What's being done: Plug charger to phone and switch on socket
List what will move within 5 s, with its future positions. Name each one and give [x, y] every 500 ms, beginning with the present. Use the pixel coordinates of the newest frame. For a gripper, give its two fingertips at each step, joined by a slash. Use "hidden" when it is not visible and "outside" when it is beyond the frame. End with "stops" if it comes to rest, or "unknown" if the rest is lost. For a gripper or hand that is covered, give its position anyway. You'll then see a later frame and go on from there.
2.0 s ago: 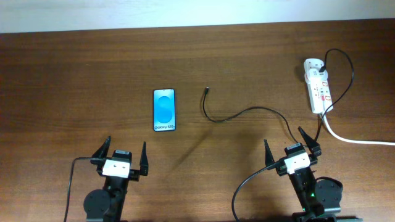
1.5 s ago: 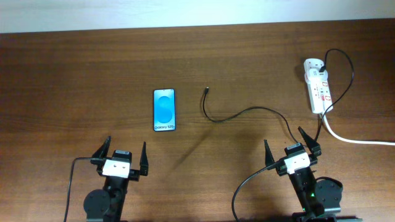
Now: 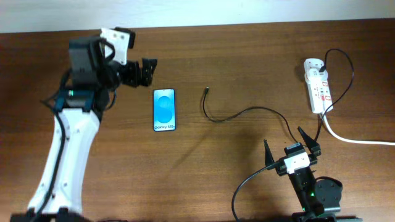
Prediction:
blue-screen smartphone: [164, 110] [164, 110] [164, 110] [164, 110] [164, 110] [164, 110] [164, 110] [165, 110] [168, 97] [184, 90] [203, 87]
robot's left gripper: [125, 57]/[154, 63] [145, 69]/[169, 70] [150, 108]/[176, 101] [148, 91]/[176, 87] [151, 102]/[178, 98] [152, 108]/[178, 106] [153, 109]/[179, 106] [156, 108]/[177, 106] [158, 93]/[178, 90] [175, 91]/[191, 79] [197, 95]/[207, 74]

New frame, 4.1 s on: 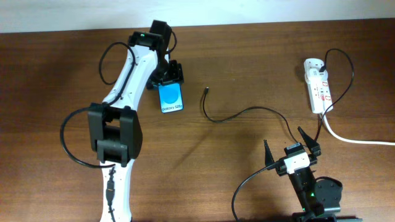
blue-screen smartphone: [169, 93] [188, 89] [205, 84] [201, 86] [192, 95] [193, 90] [194, 85] [196, 82] [196, 87] stops
robot's left gripper: [160, 88]/[180, 84] [177, 96]/[191, 80] [201, 93]/[209, 71] [203, 90]/[209, 66] [176, 107]/[187, 88] [169, 96]/[180, 77] [183, 89]/[192, 67] [185, 89]/[193, 67] [188, 95]/[196, 74] stops
robot's right gripper: [266, 141]/[298, 128] [266, 141]/[298, 128] [268, 140]/[300, 128] [267, 140]/[299, 127] [269, 132]/[300, 122] [257, 91]/[284, 83] [231, 80]/[244, 85] [196, 85]/[207, 91] [200, 80]/[207, 84] [199, 82]/[204, 85] [199, 84]/[200, 85]

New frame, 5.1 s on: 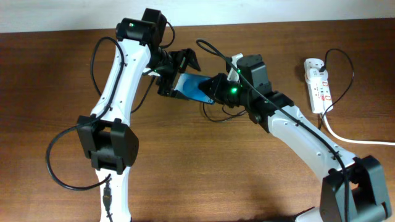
blue-screen smartphone: [196, 88] [217, 82] [233, 69] [239, 59] [233, 54] [227, 48] [227, 43] [226, 39] [209, 38] [166, 35] [144, 33]
robot's left gripper: [188, 98]/[199, 70] [190, 76]/[206, 54] [208, 49]/[222, 38] [207, 69]/[216, 60] [213, 64]/[218, 48] [221, 48]/[225, 34] [222, 38]/[223, 30] [223, 34]/[223, 34] [215, 31]/[215, 30] [158, 30]/[158, 30] [142, 30]/[142, 29]
robot's right gripper: [200, 85]/[201, 86] [223, 79]/[224, 79] [249, 61]/[249, 61] [255, 60]/[255, 60] [238, 49]/[238, 49] [228, 49]/[228, 49] [226, 43]/[226, 43] [225, 41]/[225, 43] [216, 39]/[220, 59] [226, 81]/[237, 91] [211, 78]/[220, 81]

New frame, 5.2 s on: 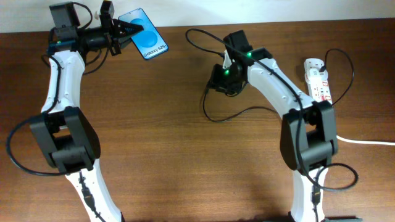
blue-screen smartphone: [143, 34] [145, 34] [148, 35] [153, 36] [164, 39] [186, 45] [189, 53] [204, 49] stops
black charging cable: [283, 115] [283, 115] [283, 115] [284, 112] [284, 113] [282, 119] [293, 124] [284, 120] [282, 118] stops
robot's left gripper: [143, 30]/[143, 30] [144, 30]/[144, 30] [147, 30]/[147, 30] [147, 31]/[147, 31] [166, 34]/[166, 34] [187, 39]/[187, 39] [190, 49]/[190, 49] [205, 43]/[205, 42] stops
robot's right gripper: [208, 83]/[217, 86] [202, 90]/[209, 92] [200, 91]/[205, 93] [202, 90]/[202, 90] [218, 80]/[219, 80] [208, 99]/[208, 98] [242, 116]/[242, 115] [217, 104]/[217, 104] [217, 92]/[217, 92] [210, 94]/[210, 94] [210, 92]/[210, 92]

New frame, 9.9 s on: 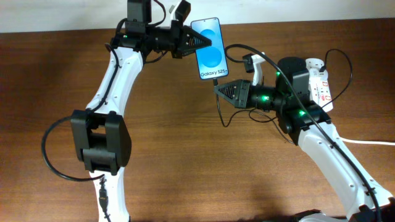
blue-screen smartphone: [210, 49] [212, 54] [213, 59] [193, 95] [189, 101] [191, 102] [192, 103] stops
black charging cable: [282, 116] [283, 118] [282, 119] [268, 126] stops
robot's left gripper: [211, 43]/[211, 43] [213, 48]/[213, 48] [214, 52]/[214, 52] [194, 91]/[195, 91] [191, 97]/[191, 97] [192, 99]/[196, 98] [180, 99]/[188, 99] [147, 76]/[165, 75] [102, 51]/[133, 45] stops
robot's right gripper: [216, 88]/[216, 88] [215, 86]/[219, 86] [214, 90]/[228, 91] [222, 99]/[241, 105] [228, 107]/[249, 116] [228, 108]/[250, 116] [228, 108]/[250, 116] [231, 113]/[255, 118] [245, 105]/[274, 107] [264, 115]/[295, 120] [306, 120]/[337, 136]

